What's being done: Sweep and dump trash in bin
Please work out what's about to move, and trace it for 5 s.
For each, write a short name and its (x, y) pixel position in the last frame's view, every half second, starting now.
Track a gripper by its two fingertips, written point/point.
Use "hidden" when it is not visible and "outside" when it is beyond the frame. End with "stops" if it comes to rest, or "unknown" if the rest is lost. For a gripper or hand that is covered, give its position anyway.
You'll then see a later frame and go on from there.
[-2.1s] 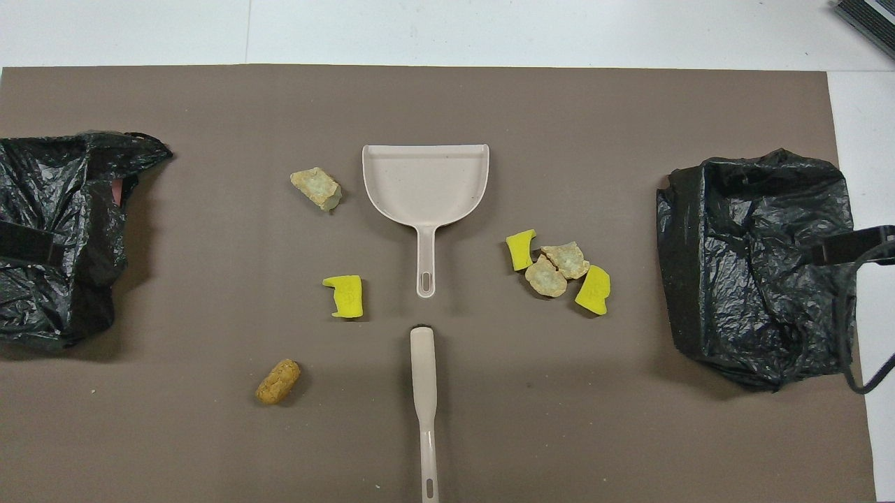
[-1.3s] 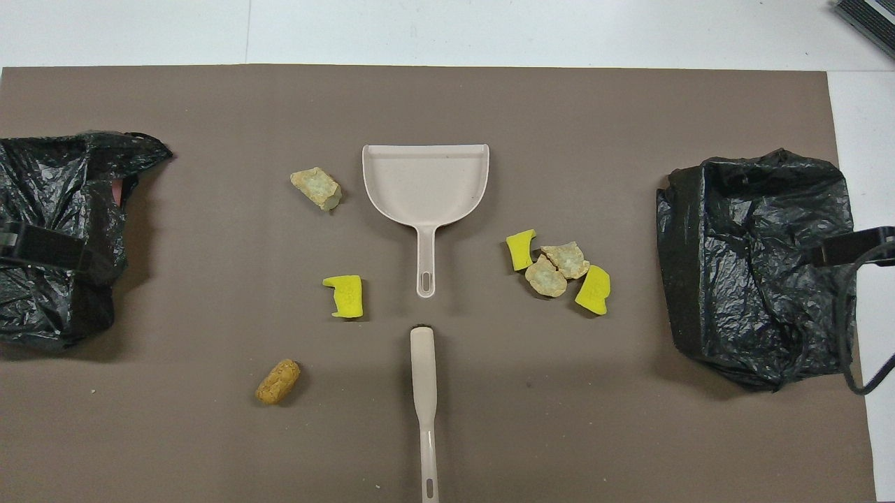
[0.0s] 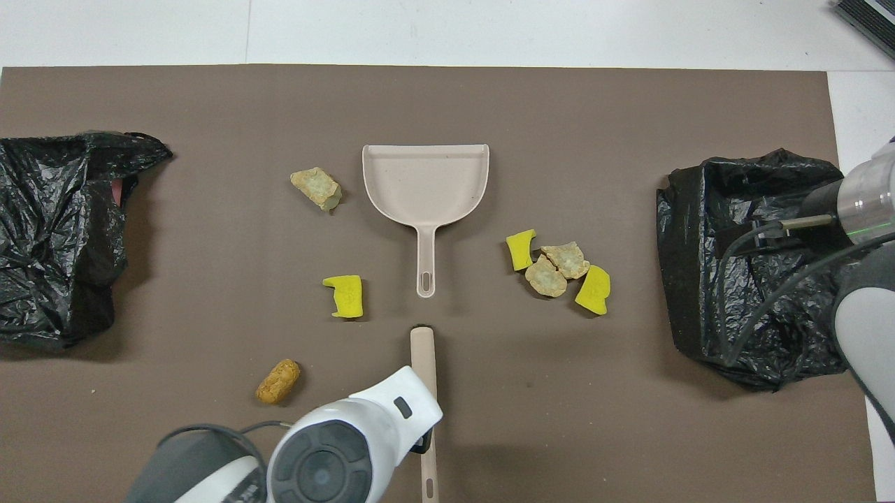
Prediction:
beige hand brush: (425, 412) (425, 412) (425, 412) (425, 413) (400, 395) (294, 389) (249, 409) (238, 419) (259, 396) (286, 365) (295, 345)
brown nugget: (278, 381) (278, 381) (278, 381) (278, 381) (278, 381) hidden (278, 381) (280, 379) (292, 364) (319, 337) (337, 319)
robot's left gripper: (417, 433)/(357, 424) (450, 445)/(395, 443) (443, 449)/(398, 448) (435, 451)/(413, 451) (401, 430)/(385, 431) (287, 428)/(270, 433) (256, 446)/(242, 458) (284, 429)/(275, 444) (305, 396)/(298, 411) (345, 357)/(338, 371) (332, 359)/(321, 370)
robot's right gripper: (789, 244)/(718, 250) (791, 250)/(721, 255) (788, 260)/(718, 264) (788, 261)/(719, 265) (782, 262)/(713, 266) (648, 234)/(584, 228) (517, 224)/(461, 210) (460, 248)/(408, 245) (454, 250)/(410, 248) (437, 256)/(415, 256) (459, 238)/(442, 243)

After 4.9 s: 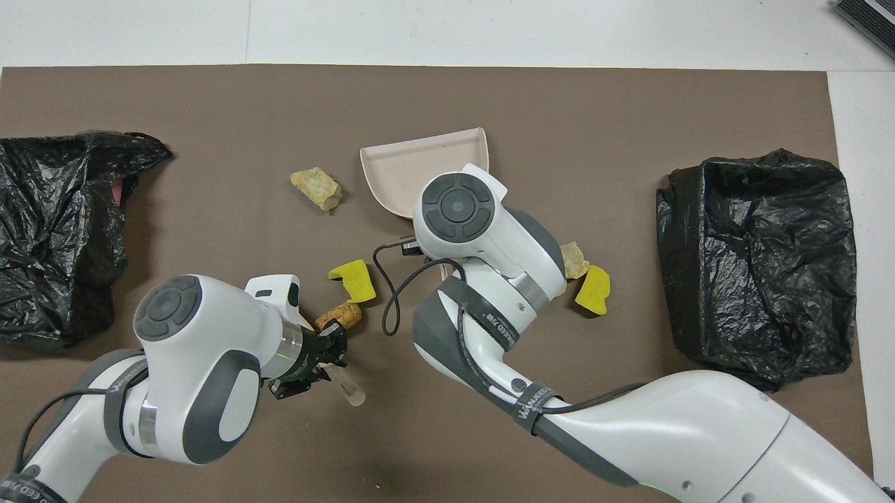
beige dustpan: (431, 191) (447, 189) (446, 281) (440, 300) (446, 305) (434, 307) stops
beige hand brush: (296, 347) (284, 334) (270, 343) (280, 327) (285, 323) (328, 321) (382, 328) (346, 335) (312, 346) (328, 344) (353, 331)
brown nugget: (337, 319) (338, 320) (338, 320) (336, 324) (336, 323) (336, 323) hidden hidden (348, 330) (359, 328) (377, 324)
notched yellow sponge piece: (354, 281) (354, 281) (354, 281) (367, 289) (375, 289) (391, 293) (441, 302) stops
robot's left gripper: (337, 360)/(326, 371) (296, 366)/(281, 373) (290, 369)/(275, 373) (294, 351)/(279, 355) (296, 357)/(282, 357) (364, 364)/(350, 362) (368, 363)/(354, 359) (328, 374)/(313, 377) (320, 386)/(306, 393) (361, 365)/(347, 371) (390, 357)/(376, 361)
robot's right gripper: (452, 243)/(435, 246) (513, 262)/(499, 275) (501, 312)/(493, 329) (527, 311)/(523, 329) (510, 320)/(504, 337) (502, 323)/(495, 339) stops

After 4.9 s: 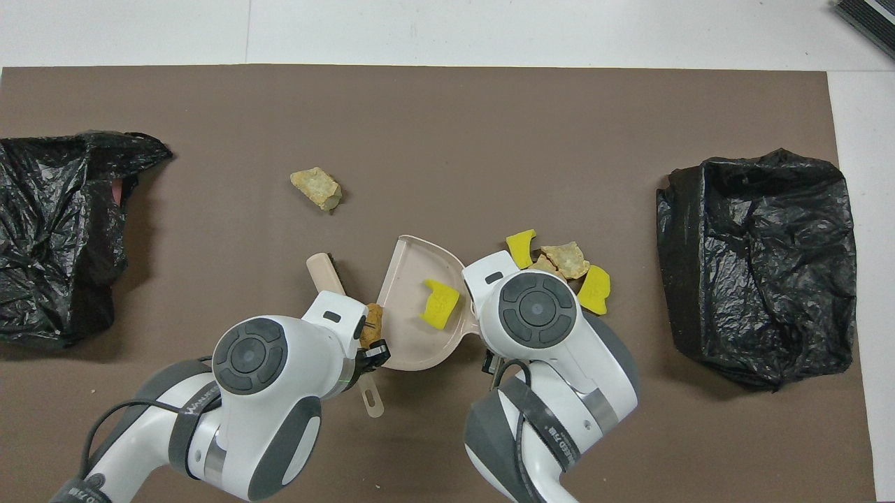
beige dustpan: (428, 309) (428, 309) (425, 308) (422, 304) (410, 291) (410, 291) (410, 291) (410, 291) (418, 289) (585, 252) (714, 246)
beige hand brush: (347, 333) (369, 326) (292, 266) (265, 234) (228, 187) (278, 250) (315, 291) (291, 317) (281, 324) (363, 399) (405, 434)
brown nugget: (371, 326) (394, 320) (390, 315) (387, 309) (373, 292) (373, 292) (373, 292) (374, 291) (383, 289) (538, 260) (662, 257)
notched yellow sponge piece: (439, 303) (439, 303) (438, 301) (435, 297) (422, 284) (423, 284) (425, 282) (424, 281) (435, 279) (599, 246) (725, 241)
oblong bread chunk: (316, 189) (316, 189) (316, 189) (316, 189) (320, 190) (366, 214) (407, 239) (406, 242) (415, 240) (573, 203) (696, 197)
robot's left gripper: (390, 354)/(376, 359) (351, 345)/(335, 346) (273, 294)/(258, 290) (216, 227)/(203, 220) (214, 230)/(203, 222) (257, 278)/(249, 267) (287, 322)/(278, 310) (262, 355)/(251, 343) (299, 389)/(282, 385) (375, 445)/(358, 445) (419, 480)/(404, 481)
robot's right gripper: (500, 323)/(495, 340) (500, 323)/(495, 340) (498, 325)/(491, 341) (483, 314)/(475, 329) (479, 312)/(471, 327) (479, 312)/(471, 327) (479, 312)/(471, 327) (479, 311)/(471, 326) (523, 306)/(514, 323) (676, 274)/(668, 292) (864, 275)/(857, 293)

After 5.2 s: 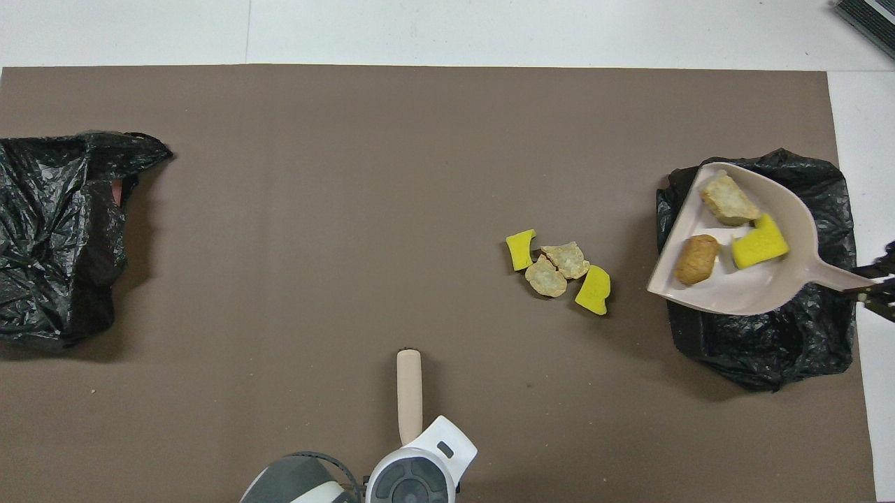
beige dustpan: (750, 247) (843, 269) (830, 274) (849, 287) (729, 276) (592, 240) (468, 217) (422, 203) (413, 194) stops
beige hand brush: (413, 440) (428, 454) stops
brown nugget: (696, 260) (794, 286) (740, 308) (731, 317) stops
notched yellow sponge piece: (759, 243) (858, 258) (788, 266) (768, 273) hidden hidden (772, 265) stops
oblong bread chunk: (729, 198) (818, 220) (740, 247) (726, 251) stops
robot's left gripper: (426, 490)/(411, 490) (438, 495)/(420, 497) (457, 476)/(402, 480) (377, 371)/(316, 372) (231, 286)/(158, 280) (107, 263)/(23, 250) (86, 247)/(0, 231) (65, 247)/outside (65, 247)/outside (90, 226)/(4, 210) (276, 199)/(207, 188)
robot's right gripper: outside outside outside outside (865, 283)/(859, 309) (665, 283)/(645, 295) (479, 265)/(461, 266) (429, 254)/(411, 254) (434, 251)/(394, 254) (469, 250)/(413, 257) (469, 355)/(407, 364)

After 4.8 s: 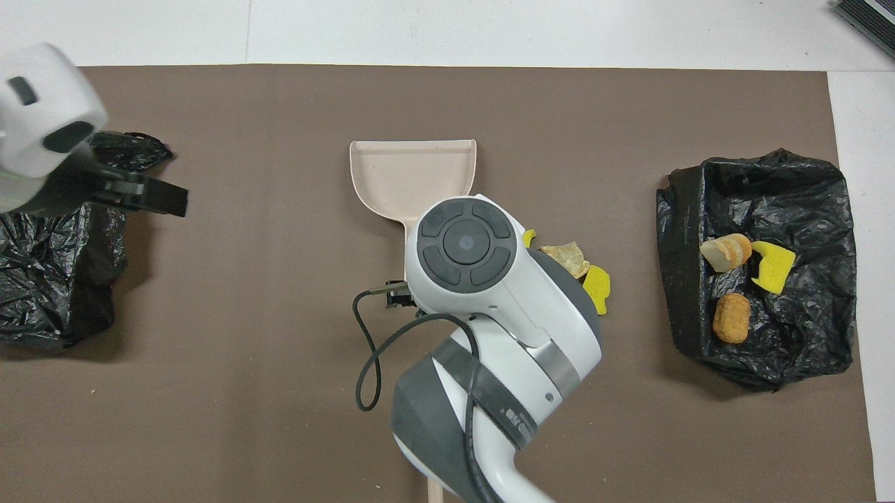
beige dustpan: (413, 194) (413, 194) (413, 194) (413, 194) (416, 193) (410, 199) (406, 222) (409, 249) (415, 272) (414, 280) (414, 281)
beige hand brush: (434, 454) (434, 454) (434, 454) (434, 454) (434, 454) (426, 450) (439, 444) (449, 436) (451, 428) stops
robot's left gripper: (200, 201)/(122, 189) (343, 208)/(280, 201) (419, 222)/(365, 220) (437, 243)/(386, 240) (419, 239)/(402, 238) (383, 247)/(367, 239) (355, 254)/(346, 238) (346, 265)/(344, 248) (346, 282)/(346, 264) (344, 289)/(344, 272) (344, 289)/(344, 272)
robot's right gripper: (472, 301)/(410, 309) (470, 410)/(410, 419) (454, 464)/(398, 474) (456, 491)/(402, 501) (447, 493)/(421, 498) (434, 492)/(428, 493) (457, 485)/(452, 486) (466, 471)/(461, 472) (459, 460)/(454, 462) (471, 454)/(446, 462) (472, 451)/(436, 463)

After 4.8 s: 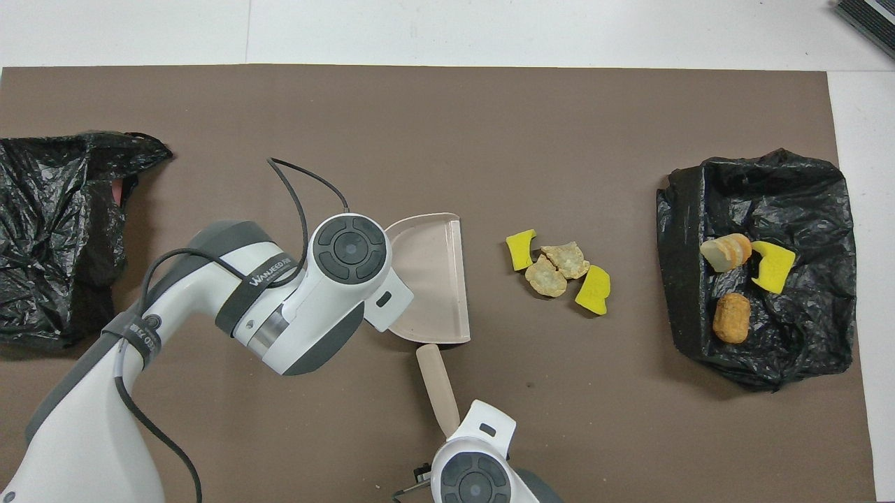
beige dustpan: (414, 281) (414, 281) (414, 280) (415, 279) (417, 277) (419, 276) (421, 277) (420, 277) (415, 279) (405, 280) (299, 255)
beige hand brush: (450, 428) (448, 429) (453, 423) (512, 378) (607, 322) (623, 315) (566, 311) (530, 314) (453, 321) (503, 341) (478, 375)
small yellow-green sponge piece: (520, 249) (520, 249) (520, 249) (520, 249) (520, 249) (515, 247) (489, 240) (463, 233) (410, 232) (405, 233) (302, 205)
round bread chunk: (545, 277) (545, 277) (545, 277) (545, 277) (545, 277) (538, 276) (504, 271) (470, 268) (401, 275) (391, 277) (282, 255)
angular bread chunk: (566, 258) (566, 258) (566, 258) (566, 258) (566, 258) (558, 257) (523, 251) (492, 252) (421, 261) (421, 264) (317, 242)
yellow sponge wedge: (593, 289) (593, 289) (593, 289) (593, 289) (593, 289) (583, 288) (540, 283) (501, 289) (417, 309) (407, 311) (298, 291)
robot's left gripper: (344, 289)/(344, 272) (345, 289)/(344, 271) (346, 288)/(345, 270) (347, 287)/(346, 270) (349, 288)/(348, 270) (351, 291)/(348, 274) (354, 293)/(351, 276) (353, 294)/(351, 277) (349, 292)/(348, 275) (335, 286)/(335, 269) (246, 252)/(248, 233)
robot's right gripper: (475, 451)/(439, 463) (468, 448)/(437, 460) (464, 448)/(451, 453) (519, 406)/(503, 407) (632, 342)/(616, 342) (634, 334)/(620, 335) (555, 333)/(541, 334) (486, 351)/(473, 351) (460, 351)/(446, 351) (525, 383)/(509, 384) (502, 412)/(486, 413)

